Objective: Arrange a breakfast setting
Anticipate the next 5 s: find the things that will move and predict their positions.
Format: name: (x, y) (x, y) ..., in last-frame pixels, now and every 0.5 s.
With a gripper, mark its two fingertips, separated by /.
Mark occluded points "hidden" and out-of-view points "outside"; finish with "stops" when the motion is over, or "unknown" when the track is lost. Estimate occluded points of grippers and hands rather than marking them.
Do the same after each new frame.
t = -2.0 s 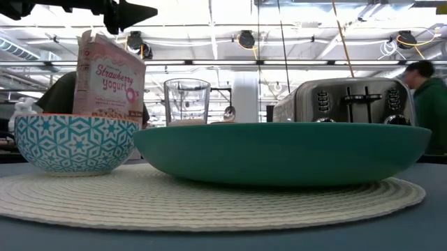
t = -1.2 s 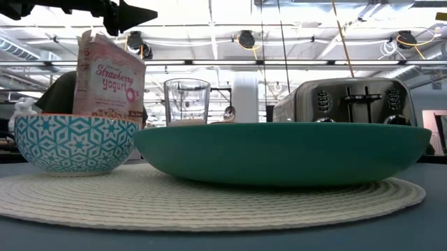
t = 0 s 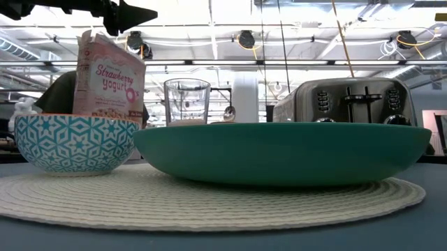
red apple: hidden hidden hidden (418, 4) hidden (272, 12) (255, 58) (244, 87) (242, 111) (243, 130) hidden
robot's right gripper: outside outside outside outside outside outside/(273, 4) (251, 63)/(254, 65) (240, 86)/(242, 88) (240, 111)/(242, 110) (242, 131)/(244, 128) (247, 142)/(248, 138)

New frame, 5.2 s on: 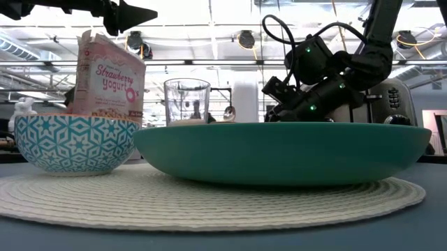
robot's right gripper: (249, 146)/(250, 141) (249, 147)/(250, 142) (250, 147)/(250, 142) (251, 150)/(251, 142) (246, 133)/(247, 127) (237, 86)/(241, 86) (221, 56)/(235, 66) (229, 62)/(246, 69) (235, 70)/(252, 79) (231, 59)/(249, 70) (228, 86)/(248, 97)

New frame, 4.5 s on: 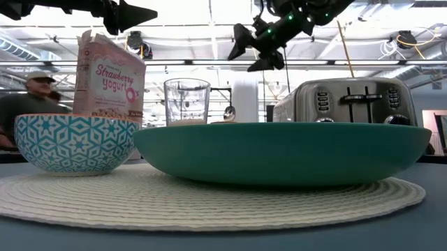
robot's right gripper: (231, 59)/(249, 70) (228, 86)/(248, 97) (222, 106)/(242, 115) (218, 116)/(238, 125) (215, 113)/(234, 123) (218, 114)/(232, 122) (220, 115)/(230, 121) (222, 116)/(229, 120) (225, 117)/(229, 119) stops

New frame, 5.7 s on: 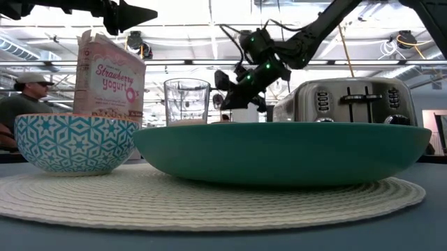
spoon with teal handle: (221, 121) (219, 87) (214, 55) (202, 40) (194, 29) (191, 24) stops
robot's left gripper: (158, 13)/outside (158, 13)/outside outside (172, 31)/(182, 5) (179, 47)/(191, 22) (187, 50)/(197, 25) (191, 43)/(195, 31) stops
robot's right gripper: (225, 107)/(225, 107) (225, 72)/(225, 72) (218, 45)/(219, 45) (206, 29)/(206, 29) (197, 9)/(197, 9) (195, 5)/(195, 5) stops

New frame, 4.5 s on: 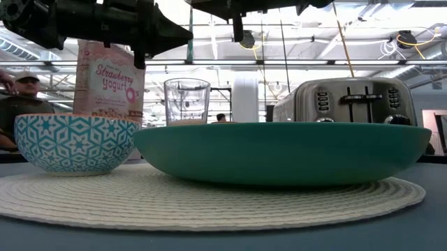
spoon with teal handle: (191, 24) (191, 24) (190, 24) (190, 24) (190, 25) (177, 15) (144, 7) (65, 35) (10, 61) hidden hidden
robot's left gripper: (192, 39)/(193, 35) (192, 40)/(194, 33) (192, 42)/(195, 33) (193, 38)/(194, 37) (193, 39)/(194, 37) (190, 32)/(190, 30) (154, 13)/(154, 10) (95, 42)/(96, 38) (26, 83)/(29, 80) outside/(2, 138) (6, 168)/(10, 165)
robot's right gripper: (195, 5)/(195, 5) (195, 5)/(195, 5) (194, 3)/(194, 3) (195, 3)/(195, 4) (195, 3)/(196, 8) (205, 1)/(208, 12) outside/(244, 2) (249, 12)/(250, 21) (249, 16)/(250, 25) (252, 11)/(252, 21) (251, 12)/(252, 21)

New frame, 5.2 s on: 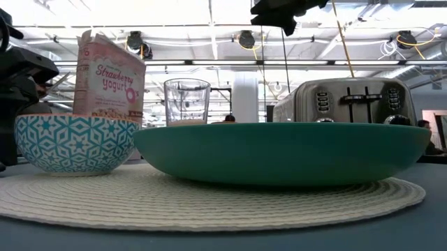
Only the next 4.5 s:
robot's left gripper: (3, 171)/(13, 166) outside/(3, 168) outside outside outside (129, 21)/(128, 15) (126, 44)/(125, 39) (124, 61)/(123, 57) (124, 69)/(123, 64) (122, 81)/(121, 77)
robot's right gripper: (251, 12)/(252, 21) (251, 11)/(252, 21) (251, 12)/(252, 21) (251, 11)/(251, 20) outside outside (327, 6)/(327, 6) (332, 19)/(332, 19) (333, 40)/(333, 40) (334, 46)/(334, 46)

